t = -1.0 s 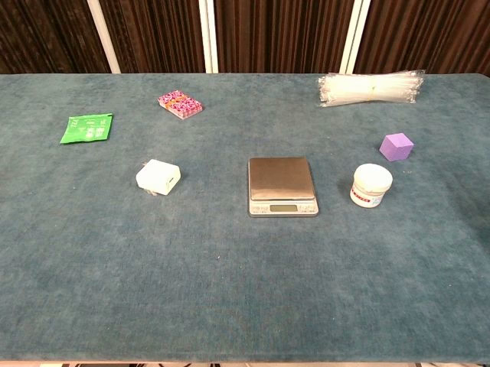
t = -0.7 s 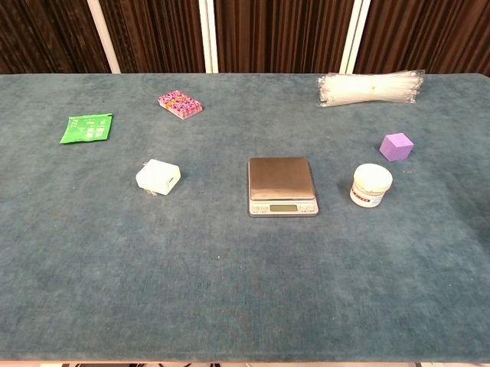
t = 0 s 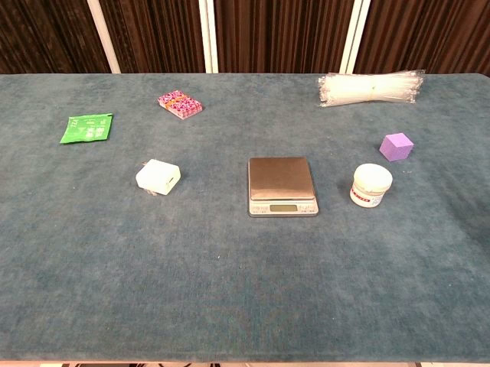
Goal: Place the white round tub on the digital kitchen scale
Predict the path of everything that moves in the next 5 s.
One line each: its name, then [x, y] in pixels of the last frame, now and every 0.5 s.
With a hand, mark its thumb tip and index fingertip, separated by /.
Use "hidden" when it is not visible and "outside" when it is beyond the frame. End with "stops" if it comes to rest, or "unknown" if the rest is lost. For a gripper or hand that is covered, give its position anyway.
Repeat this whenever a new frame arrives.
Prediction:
white round tub: [371, 185] [371, 185] [371, 185] [370, 185] [369, 183] [365, 181] [319, 155] [281, 161] [276, 166] stops
five-fingered robot hand: outside [473, 169]/[451, 91] [399, 188]/[350, 117] [379, 196]/[338, 144] [371, 194]/[346, 167] [365, 193]/[346, 171] [319, 168]/[299, 145] [281, 175]/[262, 154] [280, 178]/[255, 150] [331, 154]/[288, 87] [480, 121]/[439, 23]

